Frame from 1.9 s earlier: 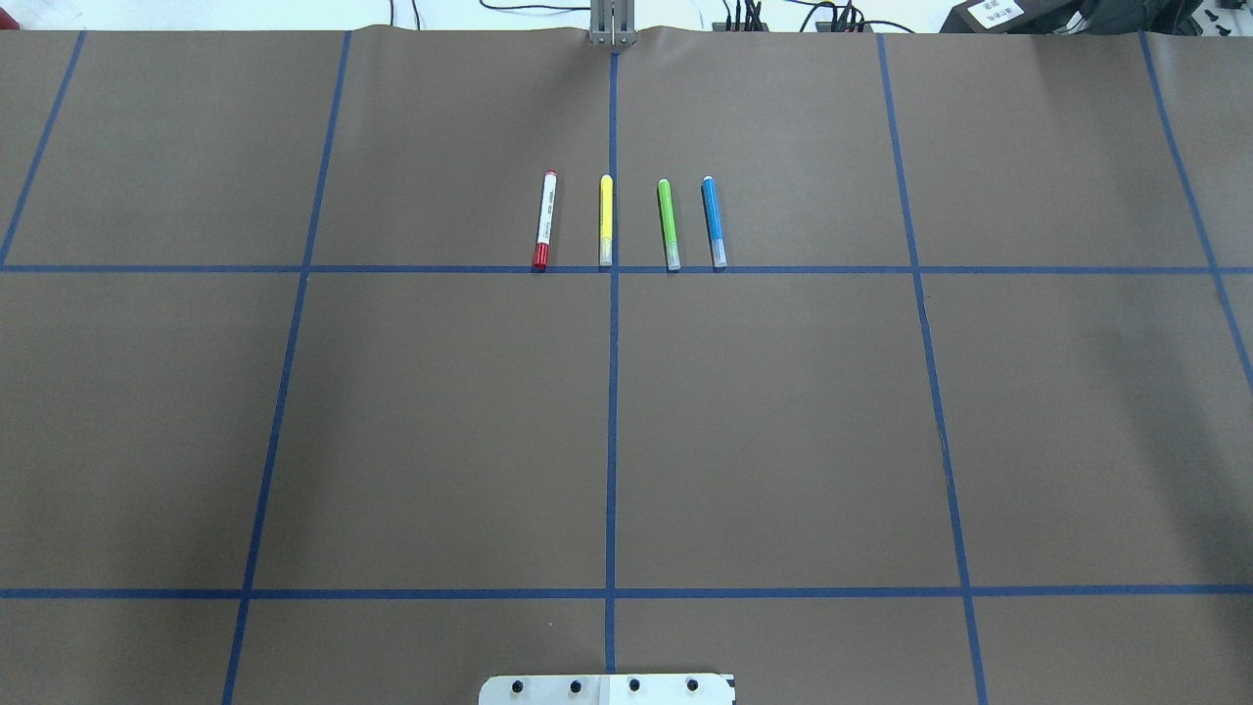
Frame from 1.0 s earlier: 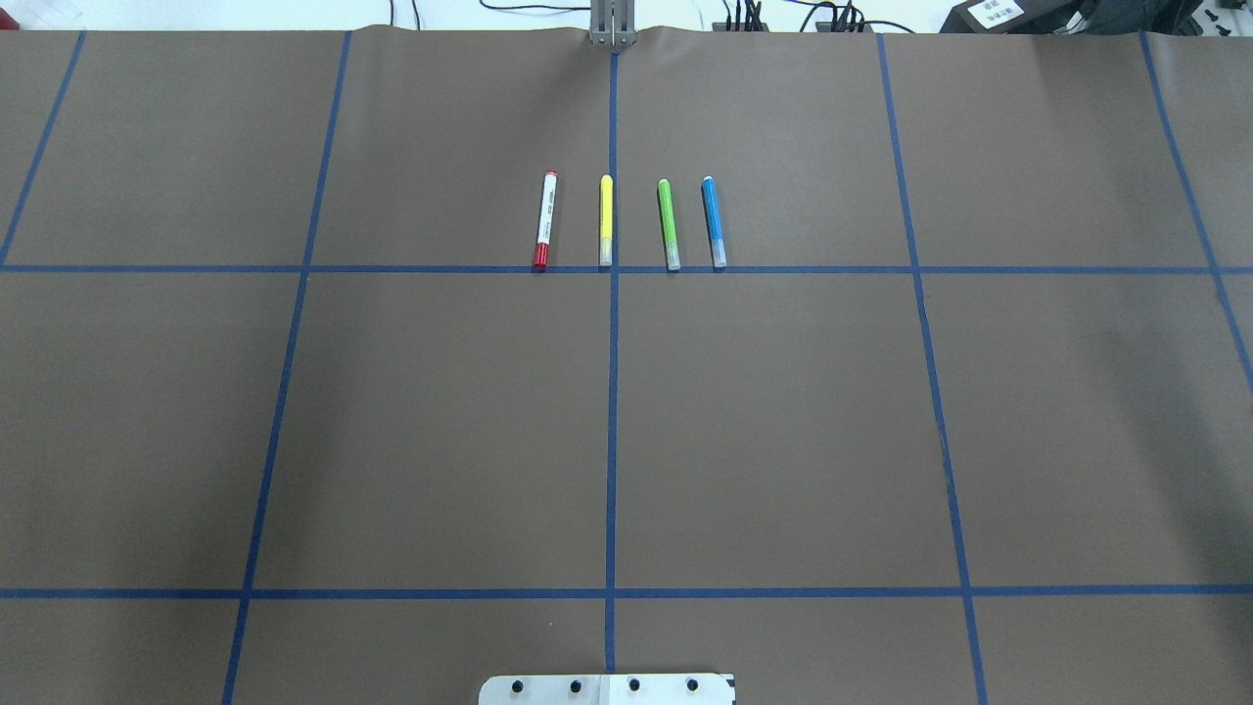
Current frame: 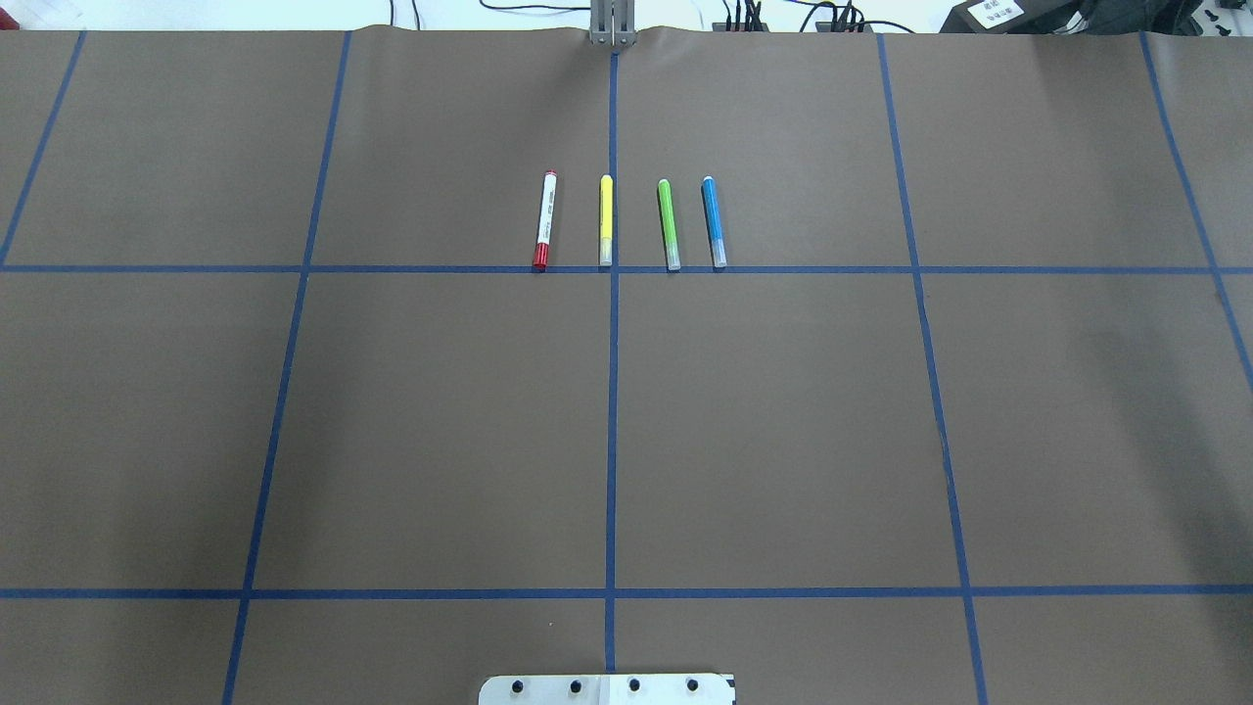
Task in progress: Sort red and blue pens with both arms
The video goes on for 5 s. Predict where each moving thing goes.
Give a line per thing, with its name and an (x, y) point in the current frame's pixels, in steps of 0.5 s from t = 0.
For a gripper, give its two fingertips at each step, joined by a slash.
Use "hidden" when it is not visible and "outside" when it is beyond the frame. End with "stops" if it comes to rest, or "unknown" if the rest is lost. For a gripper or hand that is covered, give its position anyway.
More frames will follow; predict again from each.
robot's left gripper: outside outside outside/(9, 120) (194, 96)/(269, 108) (370, 111)/(442, 117) (467, 162)/(531, 166) (498, 204)/(557, 211) (511, 221)/(562, 228) (519, 236)/(563, 243) (525, 250)/(565, 257) (536, 252)/(553, 255)
robot's right gripper: outside outside (1230, 206)/outside (1185, 198)/outside (1127, 226)/(1199, 231) (1049, 204)/(1119, 208) (1015, 194)/(1084, 198) stops

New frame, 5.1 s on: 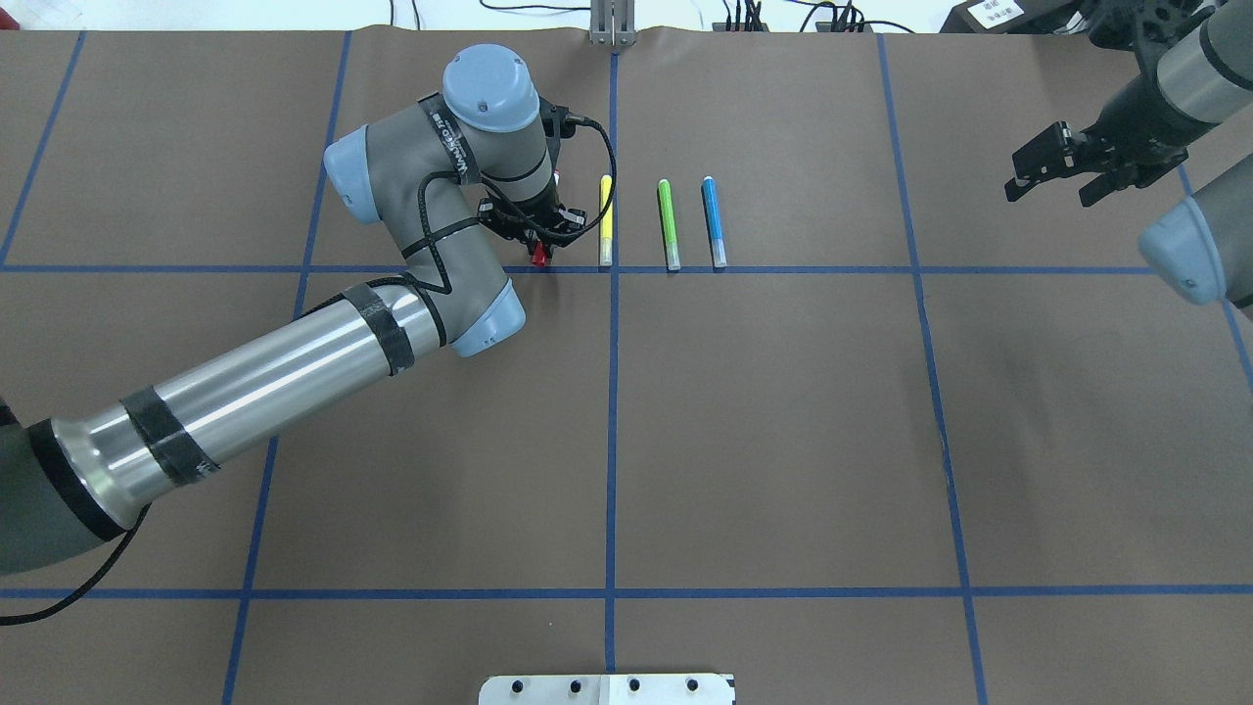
red and white pen: (544, 219) (489, 184) (433, 150) (354, 107) (328, 95) (321, 90) (321, 88) stops
robot's left gripper: (536, 249)/(550, 251) (519, 211)/(531, 211) (463, 180)/(476, 179) (372, 137)/(386, 135) (346, 124)/(360, 122) (339, 118)/(353, 115) stops
robot's right gripper: (1008, 197)/(1077, 202) (1007, 196)/(1076, 201) (932, 167)/(1002, 170) (800, 166)/(870, 167) (718, 198)/(785, 196) (688, 215)/(750, 217) (693, 233)/(740, 234) (698, 240)/(735, 240) (699, 244)/(730, 244) stops

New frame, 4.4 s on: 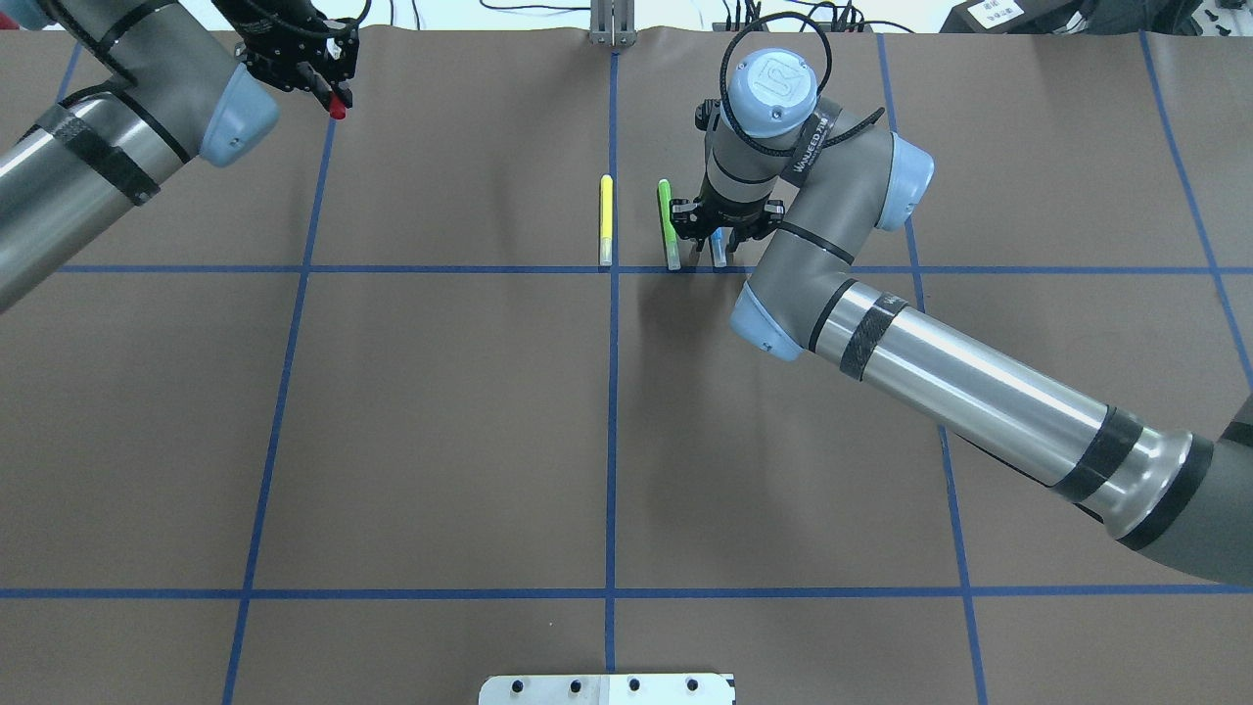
red and white pen: (317, 80) (317, 80) (317, 80) (311, 78) (261, 73) (157, 66) (60, 64) (10, 65) hidden hidden hidden
blue pen: (713, 221) (714, 221) (716, 221) (728, 203) (766, 185) hidden hidden (1092, 206) hidden hidden hidden
robot's left gripper: (337, 109)/(350, 106) (338, 108)/(351, 105) (339, 109)/(352, 106) (337, 108)/(351, 105) (292, 102)/(306, 100) (185, 91)/(199, 91) (71, 95)/(89, 99) outside outside outside outside
robot's right gripper: (699, 246)/(730, 247) (701, 249)/(731, 249) (709, 251)/(727, 251) (705, 237)/(717, 238) (742, 205)/(755, 205) (850, 212)/(864, 210) (992, 231)/(1006, 226) (1182, 255)/(1197, 247) outside outside outside

